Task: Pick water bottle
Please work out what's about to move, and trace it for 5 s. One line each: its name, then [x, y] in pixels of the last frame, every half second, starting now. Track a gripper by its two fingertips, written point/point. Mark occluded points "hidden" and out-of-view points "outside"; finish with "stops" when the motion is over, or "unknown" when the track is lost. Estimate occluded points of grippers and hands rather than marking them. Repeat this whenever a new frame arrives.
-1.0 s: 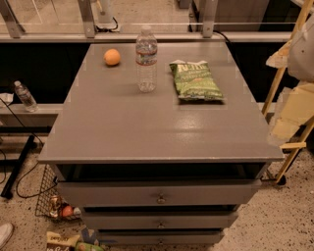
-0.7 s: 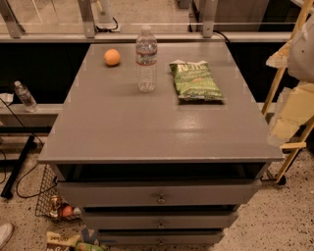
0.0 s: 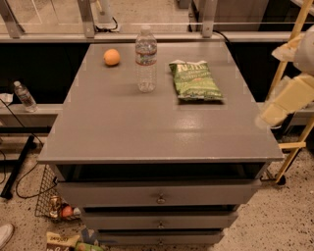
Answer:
clear plastic water bottle: [146, 60] [146, 60] [146, 60] [146, 60] [146, 60] [146, 60] [146, 60] [146, 60] [146, 60] [145, 59] [140, 56]
robot gripper: [259, 124]/[261, 113] [234, 93]/[237, 86] [225, 83]/[228, 76] [208, 80]/[212, 73] [179, 76]/[186, 67] [158, 73]/[166, 63] [139, 72]/[147, 61] [134, 69]/[143, 57] [131, 65]/[141, 54] [126, 62]/[136, 51] [124, 55]/[131, 47]

